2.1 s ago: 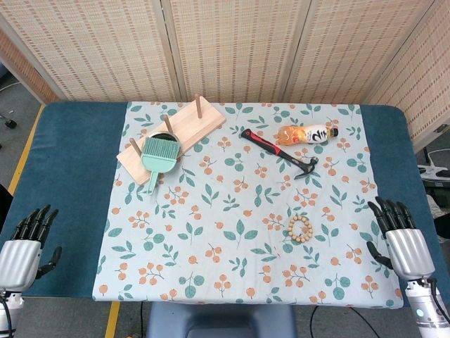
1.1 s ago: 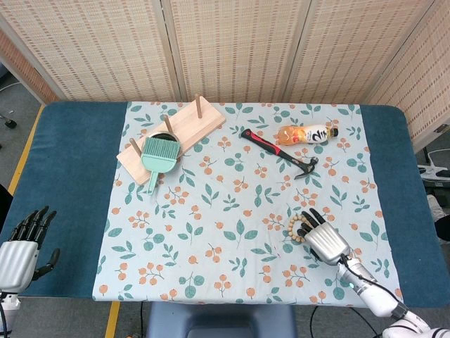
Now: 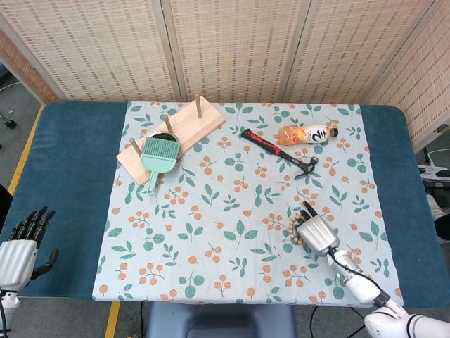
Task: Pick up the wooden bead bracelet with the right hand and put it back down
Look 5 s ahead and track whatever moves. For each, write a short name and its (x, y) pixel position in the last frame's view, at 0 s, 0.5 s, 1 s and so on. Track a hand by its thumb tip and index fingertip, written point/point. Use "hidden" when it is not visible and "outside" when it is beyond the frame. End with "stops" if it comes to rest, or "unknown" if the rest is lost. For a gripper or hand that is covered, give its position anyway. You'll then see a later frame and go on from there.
wooden bead bracelet: (301, 229) (300, 228) (296, 232) (297, 237) (289, 226) (282, 215) (283, 213) (283, 213) (289, 213) (298, 210) (299, 209)
right robot hand: (303, 239)/(295, 228) (302, 239)/(295, 227) (294, 237)/(292, 228) (294, 243)/(293, 235) (292, 230)/(290, 218) (286, 218)/(283, 226) (284, 212)/(281, 229) (287, 211)/(282, 229) (295, 214)/(291, 231) (301, 213)/(301, 229) (303, 212)/(302, 228)

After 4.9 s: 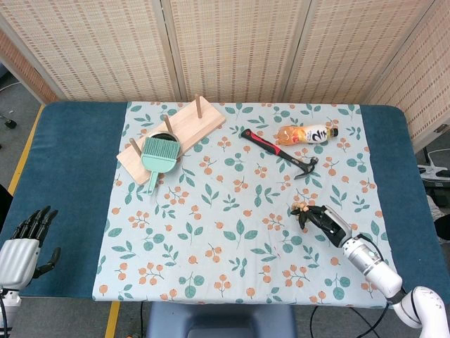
wooden bead bracelet: (300, 209) (298, 211) (303, 212) (303, 212) (303, 211) (298, 211) (296, 212) (295, 213) (299, 214) (300, 213) (289, 209)
right robot hand: (302, 212)/(302, 228) (307, 212)/(302, 230) (309, 213)/(302, 231) (308, 212)/(302, 231) (306, 211)/(303, 231) (300, 215)/(301, 233) (299, 217)/(299, 234) (299, 218)/(298, 236) (303, 219)/(298, 234) (303, 220)/(294, 227) (290, 218)/(282, 214)

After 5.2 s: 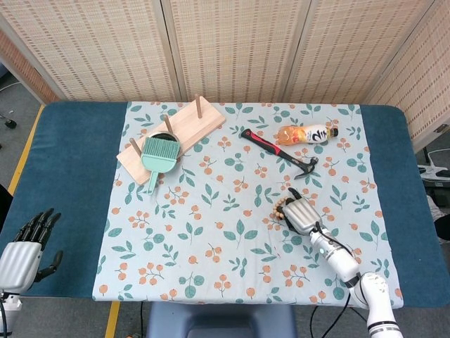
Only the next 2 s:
right robot hand: (285, 217)/(278, 209) (285, 234)/(279, 204) (293, 236)/(286, 202) (318, 240)/(316, 202) (354, 256)/(354, 213)

